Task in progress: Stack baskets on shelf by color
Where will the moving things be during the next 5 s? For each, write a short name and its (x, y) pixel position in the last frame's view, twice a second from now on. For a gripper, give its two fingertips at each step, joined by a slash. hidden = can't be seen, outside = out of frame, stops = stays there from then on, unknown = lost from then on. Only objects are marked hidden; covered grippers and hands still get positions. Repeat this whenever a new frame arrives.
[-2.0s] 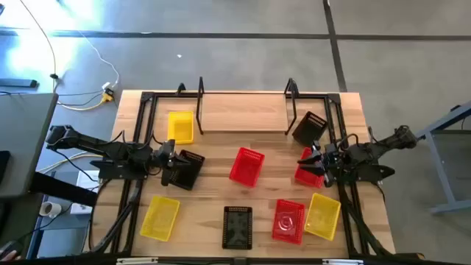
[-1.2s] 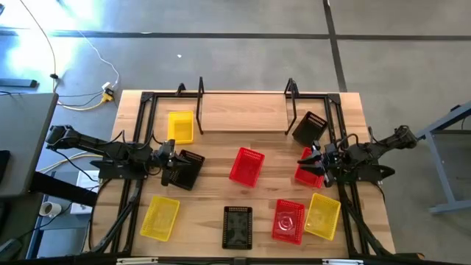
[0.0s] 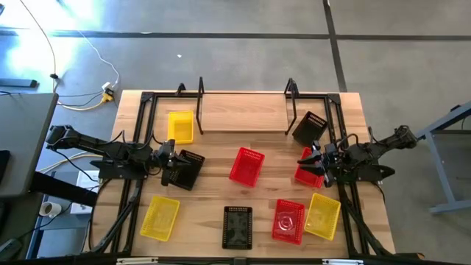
robot's left gripper: (191, 165)/(191, 166) (191, 165)/(191, 166) (191, 165)/(191, 166) (191, 165)/(191, 166) (191, 165)/(191, 166) (192, 158)/(192, 163) (189, 152)/(187, 159) (198, 147)/(198, 155) (216, 153)/(216, 161) (230, 166)/(228, 174) (238, 176)/(236, 184)

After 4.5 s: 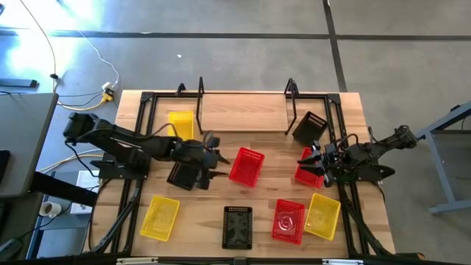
red plastic basket: (247, 167) (247, 167) (247, 167) (246, 167) (245, 165) (240, 148) (227, 122) (221, 114) (219, 113) stops
robot's left gripper: (230, 166)/(228, 174) (238, 176)/(236, 184) (240, 180)/(237, 187) (238, 178)/(236, 183) (237, 180)/(237, 180) (235, 166)/(235, 166) (222, 133)/(222, 133) (218, 129)/(218, 129) (216, 128)/(216, 129) (214, 127)/(214, 127) (214, 125)/(214, 126)

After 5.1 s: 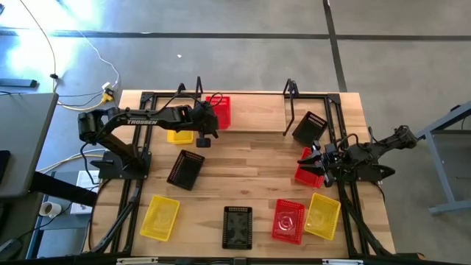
robot's left gripper: (213, 125)/(213, 126) (214, 122)/(214, 128) (225, 117)/(225, 125) (228, 119)/(229, 128) (211, 146)/(212, 155) (205, 165)/(206, 174) (204, 177)/(203, 185) stops
robot's right gripper: (299, 167)/(298, 163) (299, 167)/(298, 163) (299, 167)/(298, 163) (299, 163)/(298, 160) (304, 156)/(302, 154) (316, 144)/(314, 141) (297, 166)/(297, 163) (302, 205)/(304, 203) (318, 230)/(320, 227) (317, 236)/(321, 230) (315, 239)/(319, 233)

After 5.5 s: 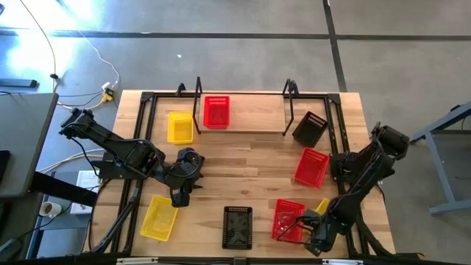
yellow plastic basket: (325, 222) (327, 238) (320, 222) (288, 182) (272, 140) (266, 120) (267, 116) (268, 112) stops
robot's right gripper: (317, 242)/(318, 242) (323, 255)/(323, 255) (317, 237)/(317, 237) (288, 200)/(288, 200) (272, 158)/(272, 158) (273, 125)/(273, 125) (274, 127)/(274, 127) (272, 126)/(272, 126) (275, 126)/(275, 126) stops

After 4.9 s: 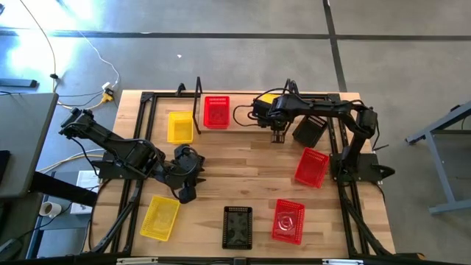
robot's right gripper: (276, 126)/(276, 125) (277, 127)/(277, 124) (278, 129)/(278, 127) (276, 130)/(277, 128) (273, 126)/(274, 124) (275, 124)/(276, 122) (265, 142)/(267, 140) (253, 181)/(254, 179) (248, 208)/(249, 206) (236, 233)/(235, 226) (232, 246)/(232, 239)

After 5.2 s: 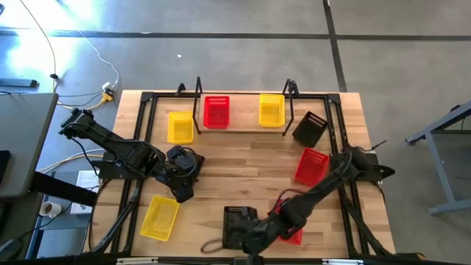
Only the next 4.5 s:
black plastic basket: (238, 227) (238, 227) (238, 227) (238, 228) (238, 227) (241, 218) (241, 186) (244, 137) (244, 111) (243, 109)
robot's left gripper: (196, 173)/(198, 180) (196, 172)/(198, 180) (196, 172)/(198, 180) (196, 172)/(198, 180) (196, 172)/(198, 180) (196, 172)/(198, 180) (196, 172)/(198, 180) (196, 171)/(198, 179) (197, 167)/(199, 175) (198, 160)/(202, 167)
robot's right gripper: (237, 249)/(237, 242) (242, 254)/(242, 248) (243, 256)/(242, 250) (245, 252)/(244, 246) (247, 251)/(247, 249) (249, 238)/(249, 238) (247, 204)/(247, 204) (250, 155)/(250, 155) (246, 127)/(246, 127) (247, 124)/(247, 124)

